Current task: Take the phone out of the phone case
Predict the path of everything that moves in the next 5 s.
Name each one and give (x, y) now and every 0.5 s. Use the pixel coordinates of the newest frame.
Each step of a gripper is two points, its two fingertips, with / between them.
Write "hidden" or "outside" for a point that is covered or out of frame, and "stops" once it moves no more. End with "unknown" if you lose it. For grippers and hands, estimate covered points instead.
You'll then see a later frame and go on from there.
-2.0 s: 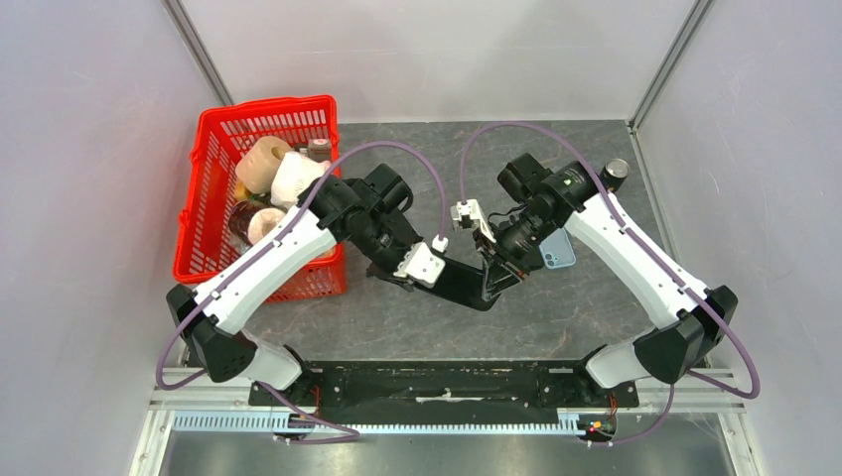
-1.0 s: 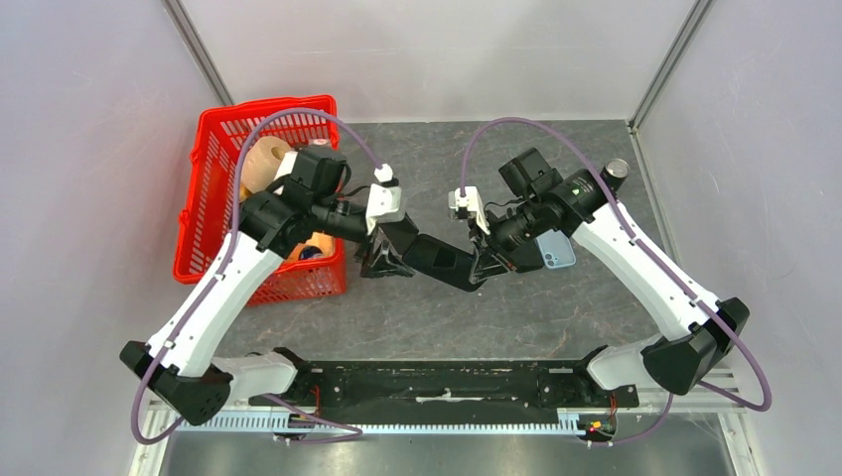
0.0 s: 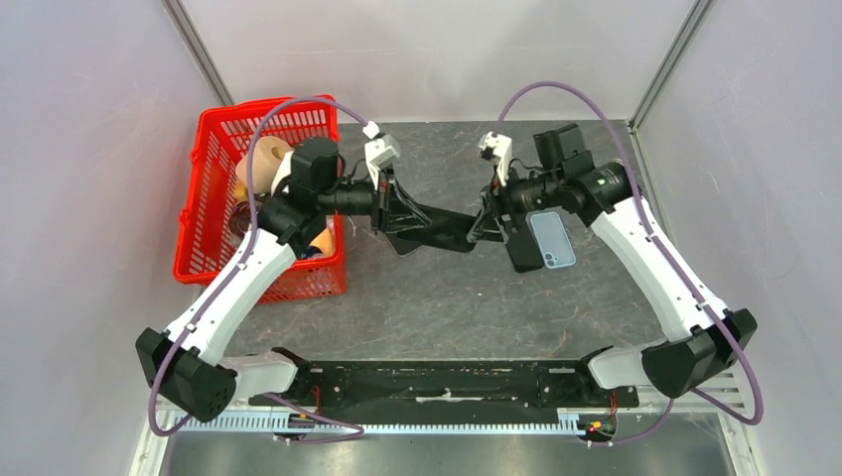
dark blue phone: (438, 227) (444, 212) (448, 231) (450, 250) (450, 246) (450, 243) (451, 242) (449, 241) (446, 240) (444, 237) (441, 233)
black phone case: (438, 227) (444, 212) (448, 231) (450, 250) (450, 246) (450, 243) (451, 242) (449, 241) (446, 240) (444, 237) (441, 233)
robot's left gripper: (431, 218)/(432, 221) (430, 201)/(431, 203) (430, 219)/(430, 254) (433, 261)/(432, 266) (430, 265)/(430, 269) (433, 260)/(434, 263) (439, 260)/(439, 263) (434, 258)/(435, 261) (432, 251)/(433, 255) (428, 246)/(429, 250) (424, 246)/(424, 250)
robot's right gripper: (468, 237)/(477, 217) (462, 222)/(462, 221) (465, 249)/(465, 247) (466, 254)/(467, 251) (469, 239)/(474, 221) (460, 223)/(461, 215) (457, 221)/(457, 221) stops

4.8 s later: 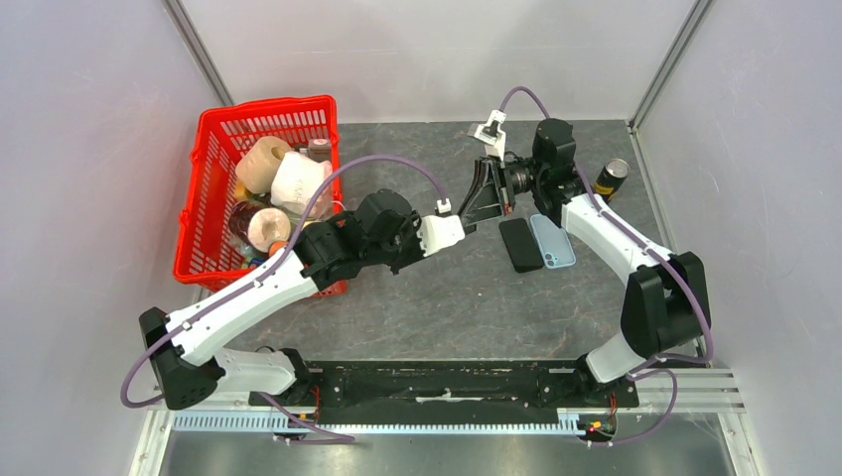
dark blue phone: (443, 234) (436, 230) (428, 226) (420, 221) (424, 222) (426, 225) (425, 229) (425, 233) (432, 253) (438, 270) (439, 277)
black phone case: (443, 234) (436, 230) (428, 226) (420, 221) (424, 222) (426, 225) (425, 229) (425, 233) (432, 253) (438, 270) (439, 277)
robot's left gripper: (424, 247)/(426, 250) (422, 247)/(423, 251) (424, 257)/(425, 261) (408, 242)/(409, 246) (419, 245)/(419, 248) (420, 249)/(420, 252) (418, 254)/(418, 257) (419, 257)/(419, 261) (424, 275)/(423, 278) (429, 292)/(427, 296) (431, 300)/(429, 304)
robot's right gripper: (454, 223)/(453, 223) (453, 227)/(453, 227) (461, 218)/(463, 206) (479, 241)/(485, 212) (459, 257)/(458, 228) (454, 248)/(454, 228) (453, 246)/(453, 229) (451, 244)/(451, 242) (459, 269)/(458, 265) (468, 293)/(466, 288) (469, 297)/(466, 294)

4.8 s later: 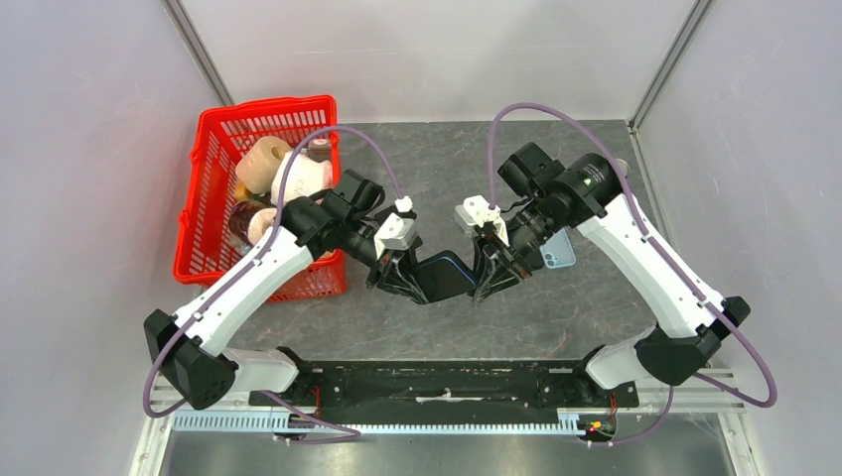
dark blue phone: (439, 277) (439, 276) (440, 264) (441, 248) (442, 252) (442, 261) (442, 269) (441, 270) (438, 266) (439, 254) (435, 261)
black phone case: (439, 277) (439, 276) (440, 264) (441, 248) (442, 252) (442, 261) (442, 269) (441, 270) (438, 266) (439, 254) (436, 259)
robot's left gripper: (431, 298)/(429, 301) (430, 297)/(428, 300) (432, 281)/(431, 284) (435, 270)/(435, 274) (435, 273)/(434, 276) (428, 287)/(427, 290) (430, 294)/(428, 297) (430, 296)/(428, 300) (426, 294)/(424, 299) (428, 278)/(427, 282) (427, 282)/(425, 286)
robot's right gripper: (470, 297)/(467, 293) (471, 295)/(470, 293) (477, 286)/(473, 261) (469, 272)/(466, 248) (465, 260)/(465, 258) (464, 277)/(462, 273) (468, 288)/(464, 282) (467, 288)/(463, 282) (459, 279)/(454, 273) (465, 268)/(463, 262) (461, 271)/(459, 265)

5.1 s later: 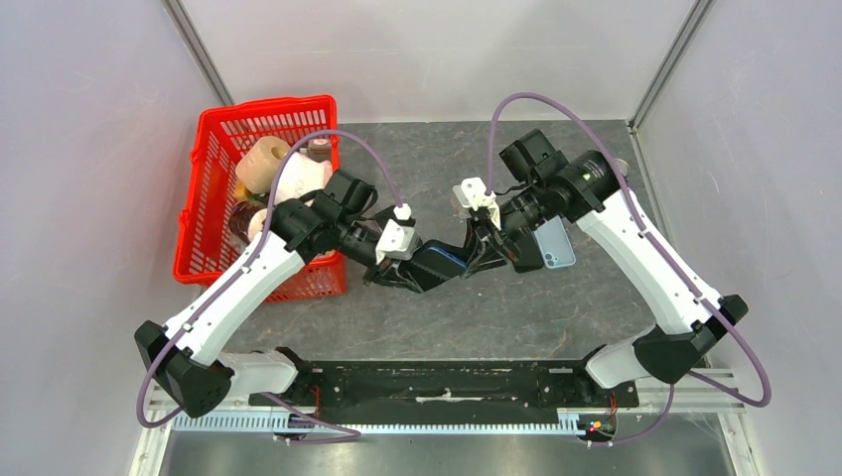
dark blue phone: (433, 266) (430, 266) (429, 258) (429, 247) (431, 243) stops
black phone case: (434, 263) (433, 262) (432, 253) (430, 245) (431, 241) (432, 241) stops
robot's left gripper: (424, 286)/(423, 290) (423, 284)/(421, 288) (412, 276)/(411, 280) (415, 265)/(415, 269) (420, 259)/(420, 263) stops
robot's right gripper: (459, 273)/(457, 267) (457, 268)/(456, 264) (452, 259)/(453, 256) (479, 249)/(484, 227) (478, 258)/(476, 233) (464, 248)/(462, 226) (462, 247)/(459, 226) (461, 247)/(458, 226) (460, 248)/(457, 226) (457, 246)/(456, 224) (443, 243)/(443, 235)

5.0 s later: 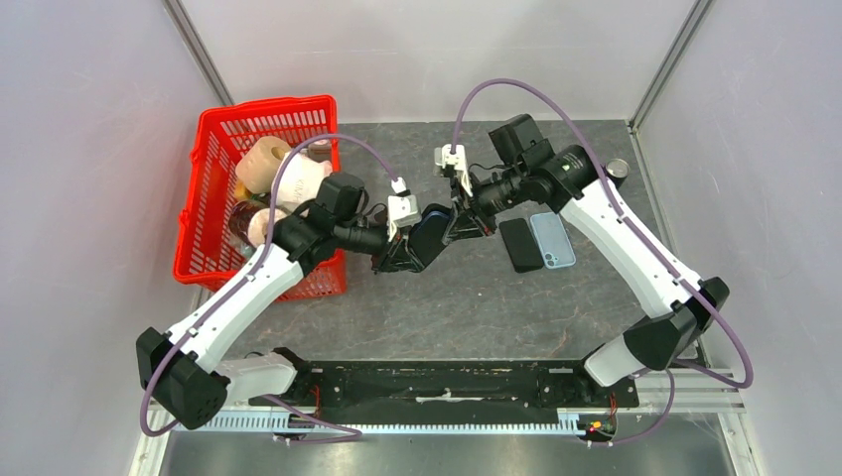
dark blue phone: (429, 238) (438, 254) (442, 258) (443, 259) (444, 261) (445, 263) (445, 265) (448, 268) (455, 263) (479, 254) (503, 247)
black phone case: (430, 234) (439, 251) (442, 255) (443, 256) (444, 258) (445, 261) (445, 262) (448, 265) (455, 259) (469, 251) (483, 245)
robot's left gripper: (423, 261)/(424, 264) (424, 234)/(427, 252) (435, 206)/(442, 219) (441, 210)/(449, 222) (445, 213)/(452, 225) (447, 218)/(454, 231) (448, 220)/(455, 232) (452, 230)/(458, 241) (464, 232)/(464, 232) (470, 222)/(470, 222) (477, 224)/(479, 223)
robot's right gripper: (442, 239)/(442, 237) (458, 252)/(458, 252) (461, 255)/(461, 255) (461, 256)/(461, 256) (462, 258)/(462, 258) (463, 259)/(463, 259) (463, 260)/(463, 260) (466, 263)/(466, 263) (472, 259)/(472, 259) (509, 249)/(509, 249) (524, 250)/(524, 250)

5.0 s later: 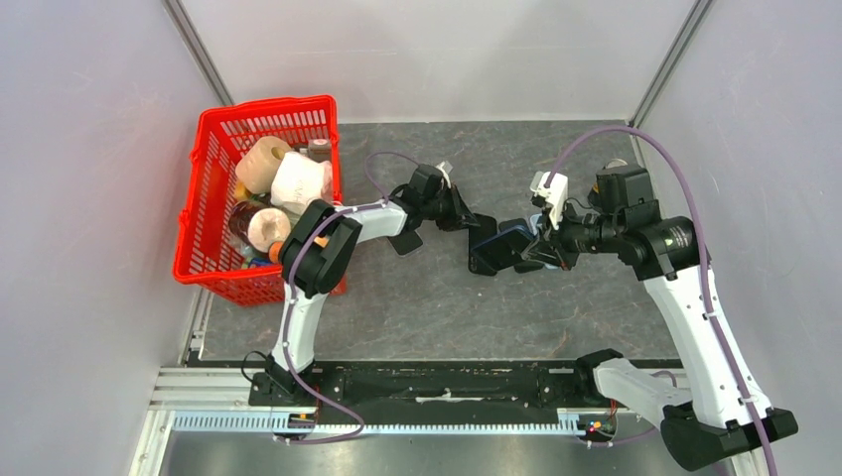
dark blue phone: (503, 247) (502, 248) (497, 257) (489, 260) (482, 264) (477, 267) (460, 238) (448, 222) (447, 229) (449, 238) (447, 241)
robot's left gripper: (477, 224)/(479, 223) (463, 225)/(483, 214) (448, 206)/(463, 221) (472, 247)/(476, 275) (482, 261)/(482, 269) (483, 271)/(483, 272) (463, 248)/(463, 248) (446, 225)/(447, 225) (447, 228)/(448, 228) (450, 240)/(451, 240) (447, 241)/(450, 240)
robot's right gripper: (524, 250)/(524, 250) (524, 249)/(524, 249) (515, 255)/(515, 255) (502, 253)/(502, 253) (499, 259)/(499, 259) (496, 265)/(497, 256) (498, 254)/(512, 221) (510, 246)/(535, 219) stops

